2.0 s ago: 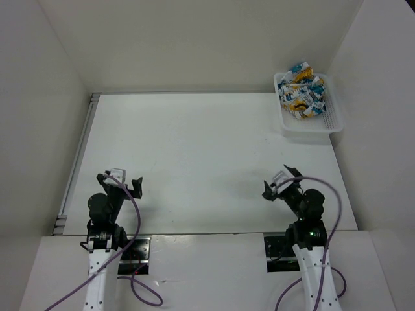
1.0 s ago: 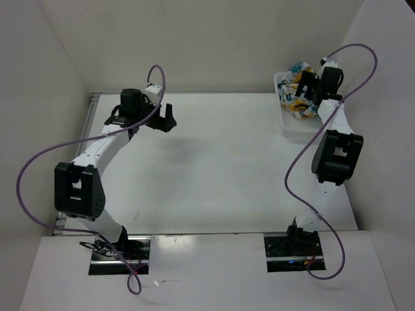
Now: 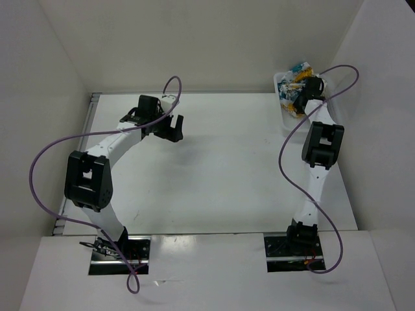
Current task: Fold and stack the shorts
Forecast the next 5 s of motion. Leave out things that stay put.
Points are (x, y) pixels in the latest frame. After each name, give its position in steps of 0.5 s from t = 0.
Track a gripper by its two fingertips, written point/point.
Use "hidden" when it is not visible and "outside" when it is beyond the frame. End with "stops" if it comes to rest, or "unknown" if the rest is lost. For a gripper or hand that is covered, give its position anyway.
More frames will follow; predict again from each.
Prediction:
teal, yellow and white printed shorts: (302, 92) (293, 64) (229, 108) (204, 134) (202, 140) (200, 139) (196, 103) (192, 105) (191, 115) stops
robot's left gripper: (166, 131)/(182, 137) (153, 127)/(172, 135) (122, 125)/(144, 130) (137, 149)/(156, 154) (157, 154)/(173, 160) (173, 158)/(173, 158) (137, 87)/(137, 87) (138, 151)/(154, 157) (128, 145)/(146, 147) (132, 136)/(149, 137) (135, 134)/(143, 135)
robot's right gripper: (297, 107)/(297, 107) (308, 36)/(308, 36) (243, 56)/(249, 56) (241, 117)/(257, 115) (218, 101)/(234, 103) (218, 113)/(218, 114) (222, 63)/(222, 63) (231, 142)/(247, 134) (227, 133)/(243, 126) (225, 137)/(240, 131) (224, 142)/(239, 141)

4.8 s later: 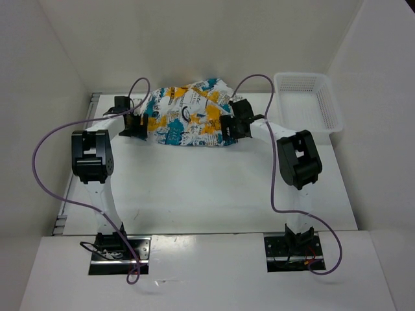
teal, yellow and white printed shorts: (191, 115) (190, 111) (179, 85) (161, 91) (169, 131) (187, 133) (193, 132) (193, 134) (175, 89) (170, 99) (170, 125)
robot's left gripper: (131, 136)/(146, 136) (141, 134)/(141, 134) (102, 60)/(102, 60) outside (85, 22)/(85, 22) (143, 76)/(143, 76) (139, 78)/(139, 78) (148, 132)/(148, 132) (85, 31)/(85, 31) (45, 8)/(45, 8) (114, 27)/(114, 27)
robot's right gripper: (224, 137)/(240, 135) (230, 139)/(230, 139) (228, 63)/(228, 63) (273, 33)/(273, 33) (242, 66)/(242, 66) (237, 100)/(237, 100) (243, 95)/(243, 95) (248, 112)/(248, 112) (255, 58)/(255, 58) (262, 67)/(262, 67) (242, 79)/(242, 79)

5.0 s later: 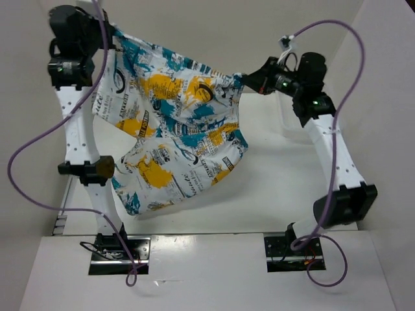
teal, yellow and white printed shorts: (170, 125) (188, 132) (191, 143) (190, 150) (192, 151) (192, 153) (193, 155) (191, 154) stops
robot's left gripper: (114, 27)/(114, 27) (141, 68)/(141, 68) (140, 123)/(140, 123) (142, 172)/(142, 172) (138, 179)/(145, 180) (149, 151)/(156, 153) (148, 185)/(154, 186) (145, 166)/(152, 167) (141, 176)/(150, 177) (143, 178)/(143, 178) (139, 175)/(139, 175)
robot's right gripper: (241, 79)/(241, 79) (238, 101)/(238, 101) (248, 118)/(248, 118) (246, 160)/(246, 160) (248, 157)/(260, 144) (230, 125)/(230, 125) (236, 155)/(236, 155) (236, 133)/(250, 128) (237, 151)/(252, 150) (237, 152)/(237, 152) (244, 150)/(244, 150)

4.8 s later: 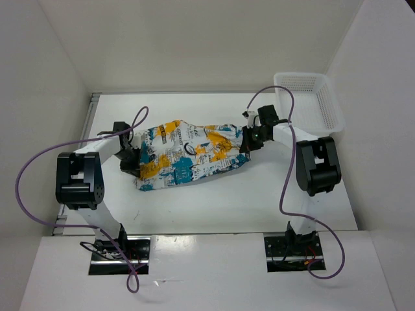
teal, yellow and white printed shorts: (188, 154) (191, 155) (193, 153) (193, 153) (190, 154) (190, 151) (216, 139) (221, 136) (212, 140) (205, 139) (204, 139)
robot's left gripper: (139, 176)/(139, 176) (139, 174)/(139, 174) (134, 170)/(140, 171) (145, 141)/(152, 143) (157, 150)/(164, 152) (172, 148)/(178, 151) (183, 142)/(191, 146) (181, 148)/(188, 151) (188, 152)/(188, 152) (184, 150)/(184, 150) (159, 135)/(167, 136)
robot's right gripper: (242, 151)/(242, 151) (245, 150)/(245, 150) (239, 147)/(251, 145) (239, 153)/(255, 155) (240, 160)/(242, 160) (243, 149)/(243, 149) (265, 128)/(265, 128) (268, 118)/(268, 118) (217, 133)/(217, 133) (185, 150)/(194, 144) (177, 143)/(185, 133)

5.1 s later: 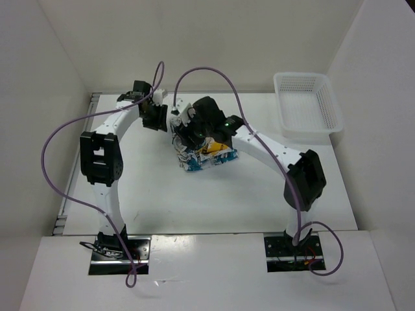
robot's left gripper: (159, 130)/(168, 131) (176, 136)/(184, 139) (179, 139)/(179, 139) (185, 120)/(185, 120) (185, 126)/(185, 126) (185, 127)/(185, 127) (186, 130)/(186, 130) (185, 127)/(185, 128) (178, 122)/(190, 126) (185, 146)/(195, 150) (189, 151)/(191, 152)
robot's right gripper: (183, 144)/(190, 133) (208, 156)/(215, 143) (211, 148)/(211, 148) (218, 154)/(219, 152) (196, 145)/(204, 131) (195, 142)/(195, 142) (190, 147)/(190, 147) (184, 170)/(185, 161) (203, 134)/(207, 130) (220, 119)/(230, 116) (224, 122)/(233, 121)

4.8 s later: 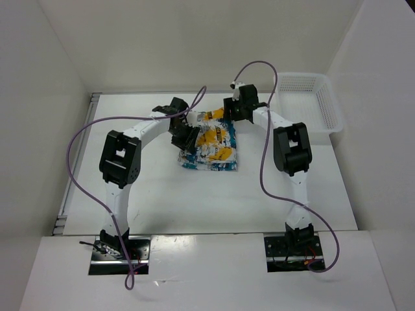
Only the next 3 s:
robot's left gripper: (186, 150)/(194, 153) (189, 156)/(189, 156) (180, 159)/(188, 162) (173, 132)/(187, 136) (180, 135)/(184, 136) (174, 127)/(190, 132) (113, 94)/(135, 95)
robot's right gripper: (223, 118)/(234, 117) (228, 118)/(228, 118) (223, 113)/(233, 113) (227, 128)/(238, 125) (232, 158)/(233, 157) (231, 155)/(243, 147) (279, 115)/(301, 106)

